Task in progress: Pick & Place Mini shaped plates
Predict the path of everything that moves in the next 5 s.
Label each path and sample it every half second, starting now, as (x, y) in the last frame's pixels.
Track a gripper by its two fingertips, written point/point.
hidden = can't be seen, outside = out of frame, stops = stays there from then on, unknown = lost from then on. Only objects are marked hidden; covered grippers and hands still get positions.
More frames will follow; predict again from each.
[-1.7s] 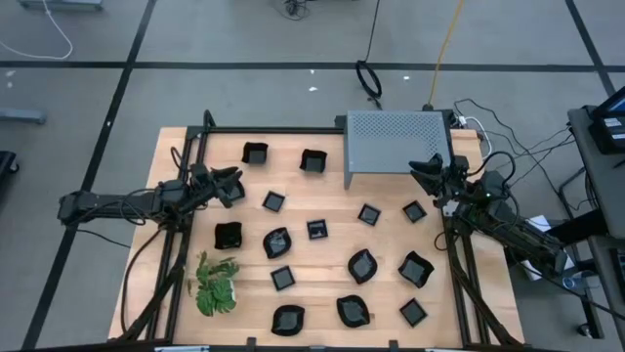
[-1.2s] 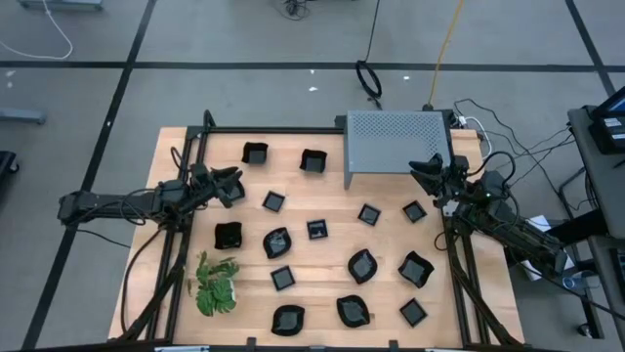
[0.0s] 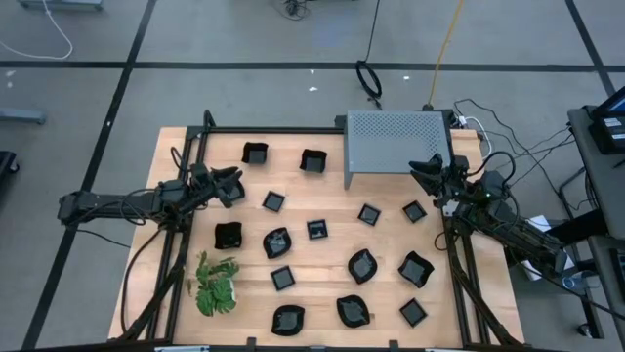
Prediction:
robot's right gripper: (412, 171)/(410, 164) (421, 148)/(423, 144) (417, 151)/(415, 149) (408, 158)/(406, 155) (395, 169)/(395, 163) (395, 177)/(399, 170) (414, 215)/(418, 208) (415, 222)/(416, 212) (406, 219)/(413, 212) (410, 219)/(419, 214) (409, 219)/(410, 218)

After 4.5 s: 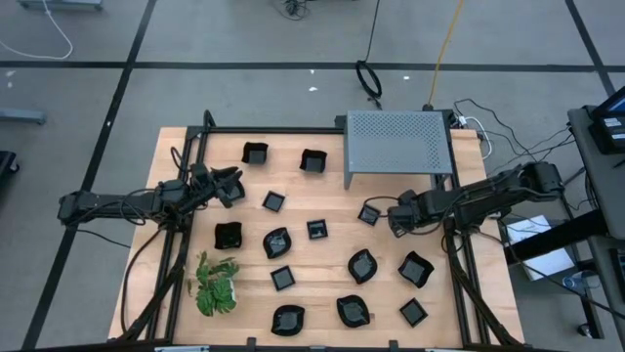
small black square plate: hidden hidden hidden (394, 177) (410, 150) (423, 137) stops
robot's right gripper: (410, 219)/(419, 214) (409, 219)/(410, 218) (397, 228)/(397, 228) (383, 182)/(383, 182) (401, 145)/(401, 145) (422, 144)/(422, 144) (420, 141)/(424, 140) (403, 138)/(411, 134) (373, 174)/(378, 165) (362, 192)/(367, 183) (334, 226)/(336, 219)

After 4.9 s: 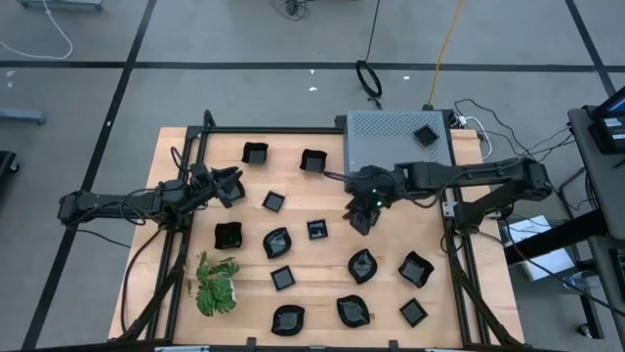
small black square plate: (369, 214) (369, 214) hidden hidden hidden hidden (369, 202) (397, 153) (417, 138) (423, 134) hidden
robot's right gripper: (342, 219)/(344, 211) (340, 226)/(343, 219) (357, 223)/(359, 214) (359, 225)/(362, 216) (361, 223)/(364, 215) (365, 224)/(365, 224) (360, 207)/(360, 207) (388, 151)/(388, 151) (408, 134)/(408, 134) (424, 127)/(424, 127) (422, 130)/(422, 130)

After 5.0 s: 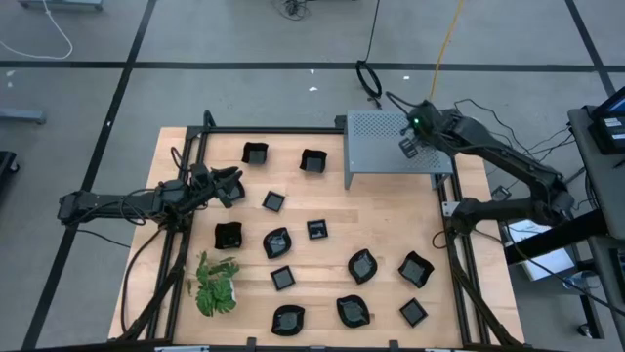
black wavy-edged plate: (416, 269) (416, 269) (416, 269) (416, 269) (416, 269) (416, 269) (416, 269) (408, 264) (395, 257) (382, 249) (387, 209)
robot's right gripper: (422, 130)/(422, 130) (419, 129)/(419, 129) (420, 131)/(420, 131) (418, 132)/(423, 129) (399, 167)/(403, 163) (417, 237)/(419, 231) (417, 259)/(422, 251) (408, 260)/(411, 256) (406, 261)/(406, 261) (382, 233)/(382, 233) (380, 162)/(380, 162)

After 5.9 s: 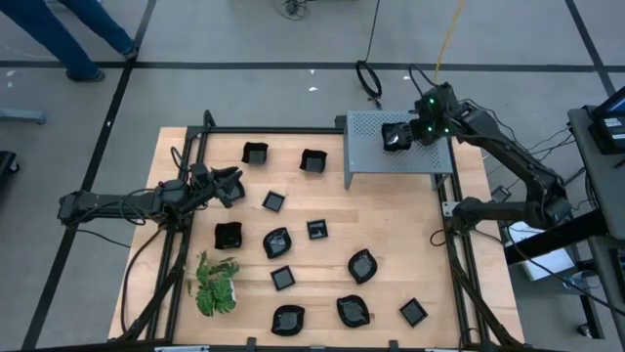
robot's right gripper: (406, 129)/(406, 129) (405, 128)/(410, 126) (395, 126)/(400, 122) (388, 145)/(384, 137) (374, 150)/(370, 141) (372, 177)/(372, 169) (413, 251)/(417, 246) (405, 285)/(405, 279) (421, 300)/(418, 294) (412, 305)/(407, 300) (410, 308)/(409, 307)

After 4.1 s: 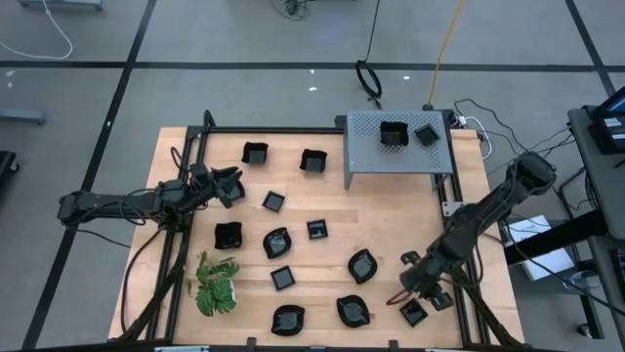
small black square plate: (413, 312) (413, 312) (416, 313) (417, 254) (417, 196) (418, 137) (424, 136) stops
robot's right gripper: (419, 301)/(415, 294) (410, 307)/(405, 301) (412, 309)/(412, 309) (406, 288)/(406, 288) (387, 193)/(387, 193) (427, 134)/(427, 134) (434, 132)/(434, 132) (431, 124)/(431, 124) (441, 130)/(441, 130) (428, 128)/(428, 128) (429, 132)/(429, 132)

